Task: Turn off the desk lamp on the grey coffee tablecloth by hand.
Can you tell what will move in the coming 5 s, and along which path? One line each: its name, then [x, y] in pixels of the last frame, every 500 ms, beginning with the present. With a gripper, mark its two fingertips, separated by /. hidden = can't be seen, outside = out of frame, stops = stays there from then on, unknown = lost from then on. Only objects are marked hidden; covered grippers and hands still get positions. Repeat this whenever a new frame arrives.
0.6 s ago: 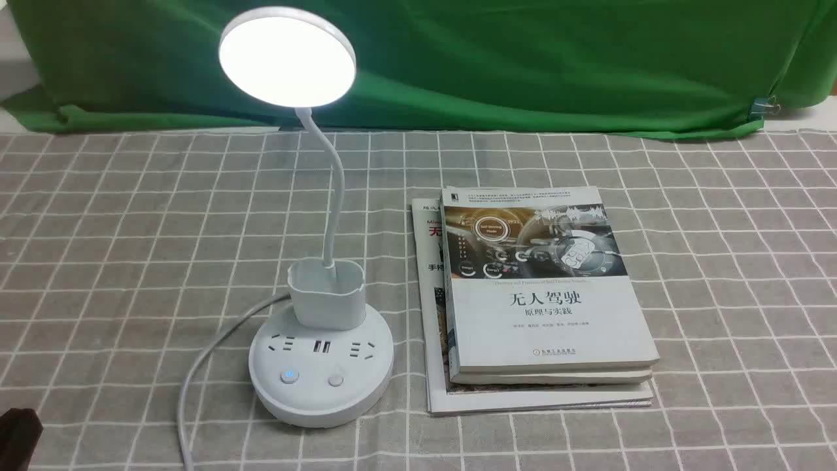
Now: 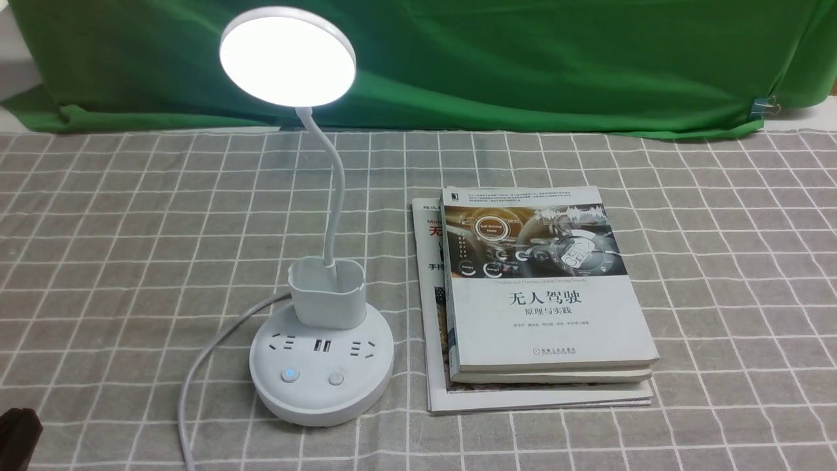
robot's left gripper: [26, 423]/[27, 423] [21, 423]/[23, 423] [14, 392]/[15, 392] [4, 379]/[5, 379] outside [79, 391]/[80, 391] [248, 414]/[248, 414] [342, 377]/[342, 377] [338, 373]/[338, 373] [344, 379]/[344, 379] [340, 386]/[340, 386]

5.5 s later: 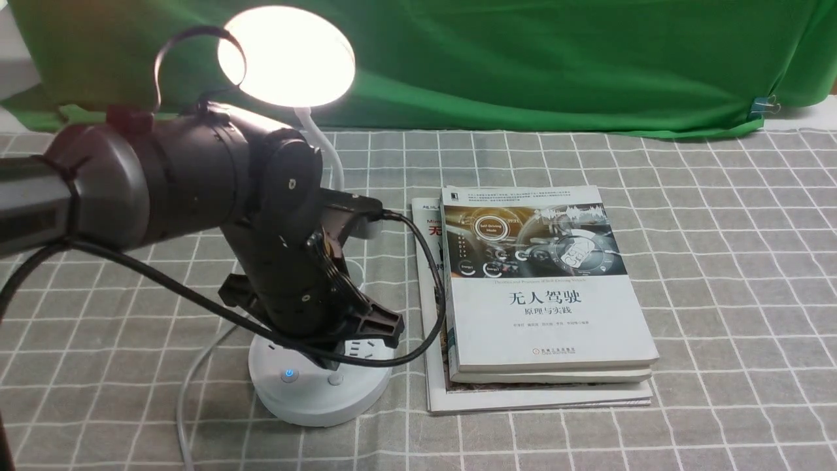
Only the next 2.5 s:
robot's left gripper: [335, 361]/[335, 361] [340, 379]/[341, 379] [339, 351]/[340, 351] [296, 350]/[296, 351] [237, 356]/[238, 357] [228, 347]/[229, 347]

